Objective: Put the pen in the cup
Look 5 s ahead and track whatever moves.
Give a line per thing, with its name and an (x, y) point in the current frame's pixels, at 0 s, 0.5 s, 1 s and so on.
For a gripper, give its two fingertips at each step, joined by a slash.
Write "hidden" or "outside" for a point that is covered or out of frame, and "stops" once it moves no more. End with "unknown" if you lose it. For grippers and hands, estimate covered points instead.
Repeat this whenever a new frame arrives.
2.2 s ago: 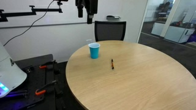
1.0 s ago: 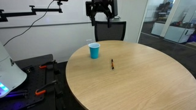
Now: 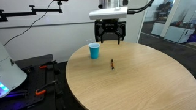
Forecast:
orange and black pen: (112, 64) (112, 64) (112, 64) (112, 64) (112, 64) (112, 64) (112, 64) (112, 64) (114, 56) (116, 49) (118, 41)
gripper: (119, 43)/(103, 43) (119, 47)/(103, 46) (119, 54)/(106, 54) (118, 59)/(106, 59) (118, 62)/(107, 62) (116, 63)/(108, 63) (114, 64)/(110, 64) (112, 64)/(111, 64) (118, 60)/(116, 60) (120, 50)/(118, 50) (119, 41)/(117, 41)

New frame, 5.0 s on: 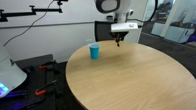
orange and black pen: (118, 41) (115, 37) (112, 32) (108, 27) (103, 24) (102, 22) (102, 19) (98, 20) (95, 24) (93, 29) (91, 32)
gripper: (119, 41)/(117, 41) (116, 36)/(115, 36) (113, 31)/(112, 32) (109, 27)/(108, 27) (104, 25)/(102, 25) (103, 25)/(101, 25) (103, 20)/(101, 20) (99, 20)/(98, 20) (96, 25)/(94, 25) (94, 29)/(93, 29) (91, 32)/(90, 32)

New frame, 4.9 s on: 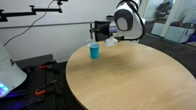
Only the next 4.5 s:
orange and black pen: (91, 31) (90, 35) (92, 38) (93, 42) (94, 48) (95, 50) stops
gripper: (92, 32)/(90, 32) (90, 35)/(89, 36) (92, 38)/(91, 38) (94, 42)/(93, 42) (93, 43)/(92, 43) (95, 43)/(89, 44) (96, 41)/(89, 44) (96, 38)/(88, 40) (93, 31)/(86, 34) (90, 23)/(82, 26)

